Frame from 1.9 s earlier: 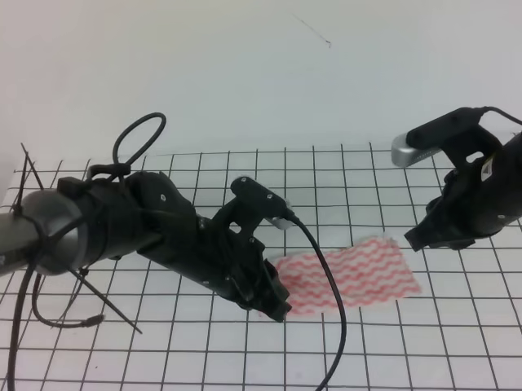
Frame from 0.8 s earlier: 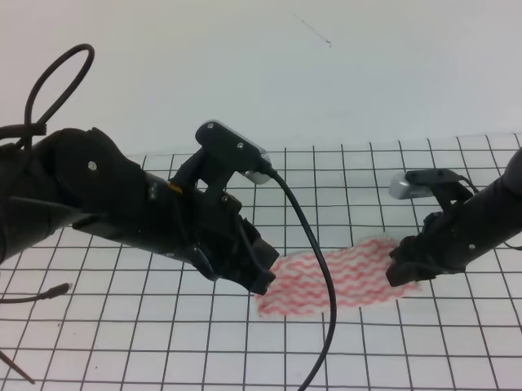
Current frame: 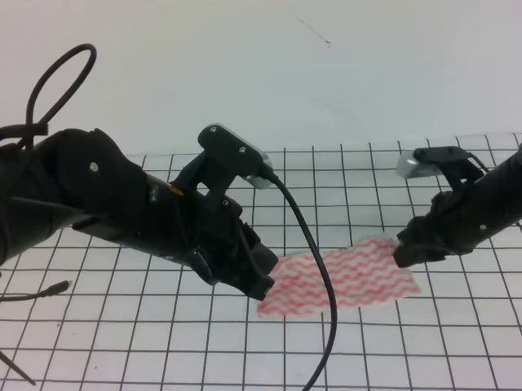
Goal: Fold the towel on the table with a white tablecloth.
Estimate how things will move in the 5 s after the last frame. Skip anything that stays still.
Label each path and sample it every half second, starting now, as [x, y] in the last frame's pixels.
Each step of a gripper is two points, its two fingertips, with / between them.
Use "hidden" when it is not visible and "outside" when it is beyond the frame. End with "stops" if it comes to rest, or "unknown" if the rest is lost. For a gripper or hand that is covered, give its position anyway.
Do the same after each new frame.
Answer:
pink and white zigzag towel: [338, 279] [338, 279] [335, 279] [316, 280] [298, 282] stops
robot's left gripper: [272, 256]/[272, 256] [272, 256]/[272, 256] [271, 255]/[271, 255] [224, 214]/[224, 214] [148, 191]/[148, 191] [146, 194]/[147, 194] [189, 208]/[189, 208] [272, 257]/[272, 257] [292, 293]/[292, 293] [245, 276]/[245, 276] [242, 247]/[242, 247]
robot's right gripper: [387, 261]/[413, 255] [390, 271]/[416, 265] [384, 268]/[396, 265] [326, 279]/[326, 278] [277, 287]/[278, 286] [253, 295]/[262, 290] [273, 237]/[288, 227] [311, 255]/[312, 255] [315, 264]/[315, 264] [319, 259]/[320, 259] [291, 271]/[291, 271]

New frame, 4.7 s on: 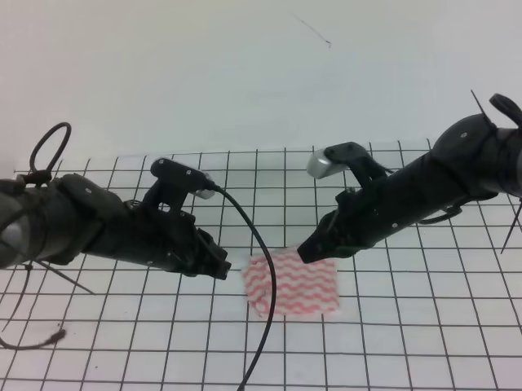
robot's left gripper: [241, 263]/[241, 263] [240, 234]/[240, 234] [239, 221]/[239, 221] [233, 194]/[233, 194] [236, 194]/[236, 194] [220, 176]/[220, 176] [106, 205]/[106, 205] [75, 347]/[75, 347] [79, 360]/[79, 360] [68, 352]/[69, 352] outside
robot's right gripper: [305, 259]/[306, 259] [285, 272]/[285, 272] [271, 277]/[271, 277] [275, 299]/[275, 299] [288, 299]/[288, 299] [312, 265]/[312, 264] [458, 59]/[458, 59] outside outside stops

